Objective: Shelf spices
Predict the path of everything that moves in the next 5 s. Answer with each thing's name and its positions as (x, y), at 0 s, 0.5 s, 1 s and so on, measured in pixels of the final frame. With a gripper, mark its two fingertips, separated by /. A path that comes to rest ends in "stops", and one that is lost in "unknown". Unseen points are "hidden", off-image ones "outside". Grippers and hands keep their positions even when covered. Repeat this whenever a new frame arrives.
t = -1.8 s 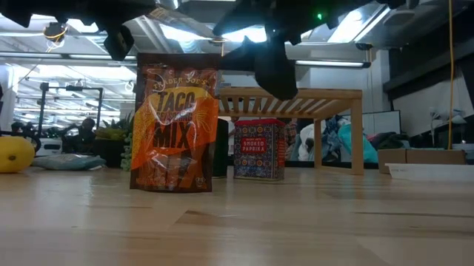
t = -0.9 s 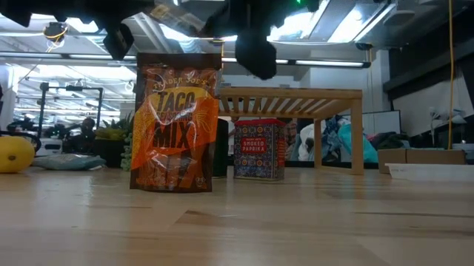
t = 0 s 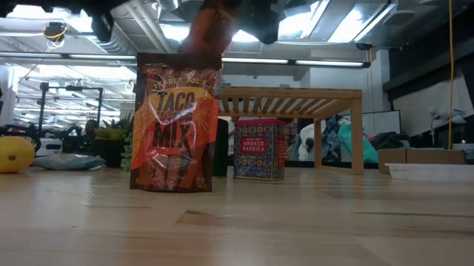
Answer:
orange taco seasoning pouch: (208, 33) (236, 40) (250, 53) (270, 69) (274, 72) (280, 71) (293, 71) (301, 76) stops
robot's left gripper: outside (145, 44)/(145, 44) (149, 75)/(149, 75) (153, 74)/(153, 74) (154, 73)/(154, 73) stops
robot's right gripper: (228, 2)/(228, 2) (246, 10)/(246, 10) (259, 32)/(259, 32) (276, 52)/(276, 52) (283, 61)/(283, 61) (284, 47)/(284, 47) (298, 53)/(298, 53) (305, 59)/(305, 59) (307, 61)/(307, 61) (303, 61)/(304, 59) (304, 60)/(307, 54)

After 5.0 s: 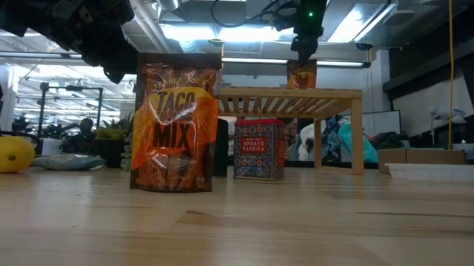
orange taco seasoning pouch: (176, 123) (176, 123) (176, 123) (176, 123) (176, 123) (176, 123) (173, 123) (217, 86) (261, 49) (307, 0) (329, 28)
robot's left gripper: (155, 71)/(155, 71) (155, 71)/(155, 71) (155, 71)/(155, 71) (153, 74)/(153, 74) (153, 75)/(153, 75) (144, 84)/(144, 84) stops
robot's right gripper: (304, 60)/(307, 54) (303, 54)/(306, 46) (288, 50)/(291, 43) (262, 14)/(262, 11) outside (215, 74)/(217, 75) (197, 87)/(200, 89) (207, 82)/(207, 82) (267, 25)/(267, 25) outside (339, 7)/(339, 7)

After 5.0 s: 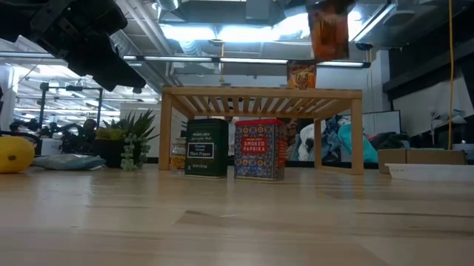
orange taco seasoning pouch: (329, 28) (324, 54) (305, 66) (307, 69) stops
robot's left gripper: (143, 83)/(143, 83) (143, 83)/(143, 83) (144, 83)/(144, 83) (143, 84)/(143, 84) (143, 84)/(143, 84) (143, 84)/(143, 84) (143, 84)/(143, 84) (133, 94)/(133, 94) (110, 123)/(110, 123) (119, 173)/(119, 173) (175, 129)/(171, 128)
robot's right gripper: (339, 7)/(339, 7) (336, 34)/(336, 34) (317, 48)/(317, 48) (318, 53)/(318, 53) (317, 53)/(318, 53) (315, 53)/(320, 53) (313, 46)/(319, 46) (308, 3)/(311, 12) outside outside outside

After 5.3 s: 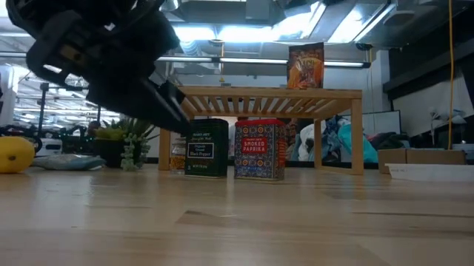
robot's left gripper: (188, 132)/(174, 127) (200, 119)/(184, 113) (197, 123)/(181, 119) (192, 131)/(175, 127) (187, 137)/(170, 134) (186, 139)/(169, 136) (186, 139)/(169, 136) (186, 139)/(168, 136) (183, 143)/(165, 140) stops
robot's right gripper: outside (307, 108)/(310, 103) (295, 161)/(297, 151) (317, 195)/(317, 188) (313, 205)/(313, 187) (284, 180)/(297, 162) (293, 180)/(310, 164) (300, 192)/(315, 175) (308, 179)/(321, 166) (287, 171)/(303, 161) (269, 163)/(288, 158)

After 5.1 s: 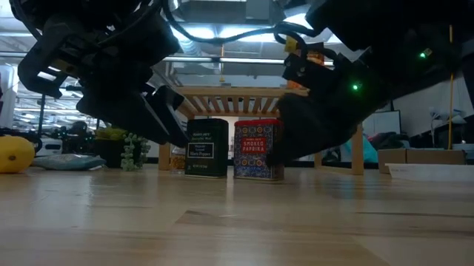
red smoked paprika tin: (258, 150) (258, 150) (257, 150) (256, 144) (252, 114) (248, 84) (230, 33) (234, 42) (237, 55) (238, 64) (241, 67)
dark green black pepper tin: (207, 148) (207, 148) (207, 148) (206, 148) (201, 147) (196, 147) stops
robot's right gripper: (266, 160)/(286, 156) (263, 151)/(284, 148) (261, 152)/(282, 149) (255, 155)/(269, 155) (242, 139)/(255, 140) (244, 90)/(257, 92) (226, 22)/(238, 27) (235, 46)/(246, 47) (238, 60)/(248, 62) (239, 64)/(248, 67) (242, 67)/(251, 70)

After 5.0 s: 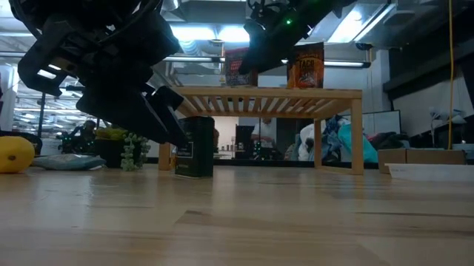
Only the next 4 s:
robot's left gripper: (183, 142)/(166, 139) (183, 142)/(165, 140) (183, 143)/(165, 140) (183, 143)/(165, 139) (183, 143)/(165, 139) (182, 143)/(165, 140) (183, 143)/(165, 140) (182, 143)/(165, 140) (189, 144)/(175, 141)

